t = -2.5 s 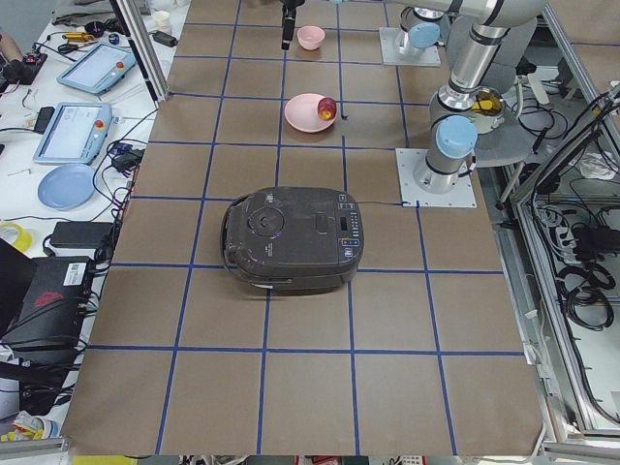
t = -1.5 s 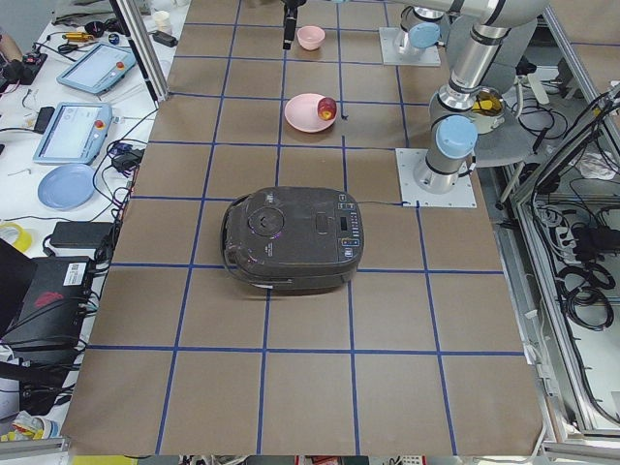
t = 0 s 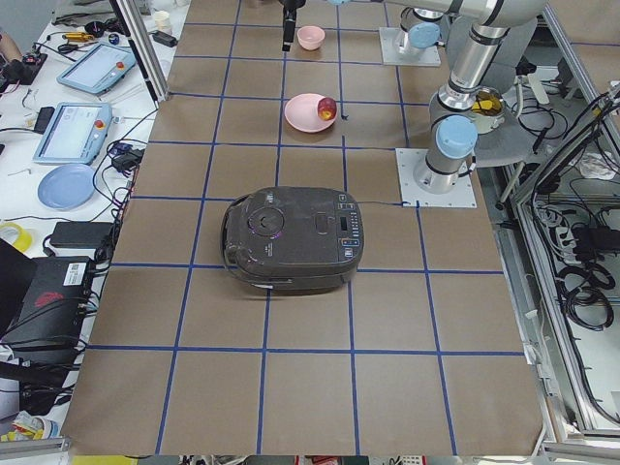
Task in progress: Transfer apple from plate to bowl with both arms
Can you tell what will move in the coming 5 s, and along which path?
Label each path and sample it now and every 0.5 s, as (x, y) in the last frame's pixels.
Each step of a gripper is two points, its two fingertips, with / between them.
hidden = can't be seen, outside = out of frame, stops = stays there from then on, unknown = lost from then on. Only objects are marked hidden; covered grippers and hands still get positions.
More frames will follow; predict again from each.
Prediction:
red apple: (326, 108) (326, 108) (326, 108) (326, 108) (326, 108) (321, 102) (314, 96) (307, 88) (293, 72) (290, 65) (292, 64)
pink bowl: (310, 38) hidden hidden hidden hidden hidden hidden hidden hidden hidden (296, 59)
right gripper: (286, 51)/(287, 46) (295, 65)/(296, 60) (305, 80)/(305, 73) (314, 95)/(314, 87) (324, 112)/(324, 103) (319, 107)/(319, 99) (314, 101)/(314, 93) (307, 93)/(307, 85) (293, 78)/(293, 70) (291, 72)/(291, 64) (295, 70)/(295, 62)

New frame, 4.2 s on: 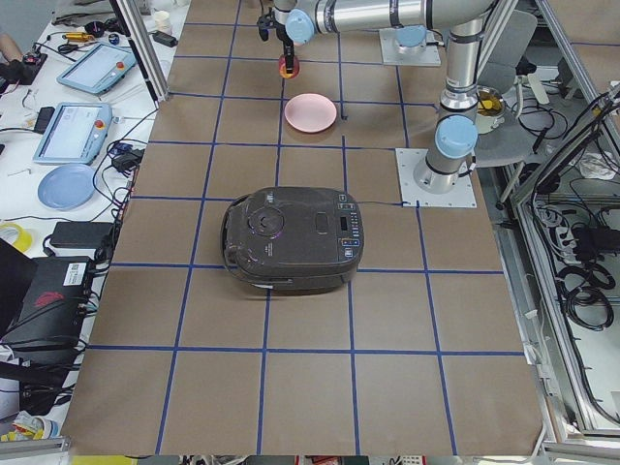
red apple: (289, 66) (291, 64) (292, 64) (294, 63) (295, 63) (298, 65) (299, 68) (299, 70) stops
pink bowl: hidden (295, 58) (297, 62) (298, 69) (300, 76) stops
right gripper: (290, 73)/(290, 65) (293, 71)/(293, 63) (296, 69)/(296, 62) (298, 69)/(297, 61) (300, 68)/(299, 60) (303, 70)/(302, 63) (304, 71)/(304, 63) (303, 70)/(302, 62) (301, 68)/(301, 62) (303, 57)/(303, 51) (305, 47)/(305, 42)

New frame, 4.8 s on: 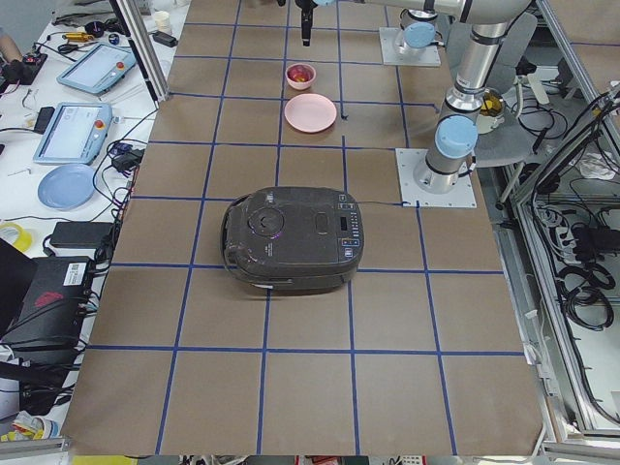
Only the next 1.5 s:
right gripper: (306, 46)/(306, 41) (302, 49)/(302, 45) (298, 53)/(298, 48) (295, 57)/(295, 52)

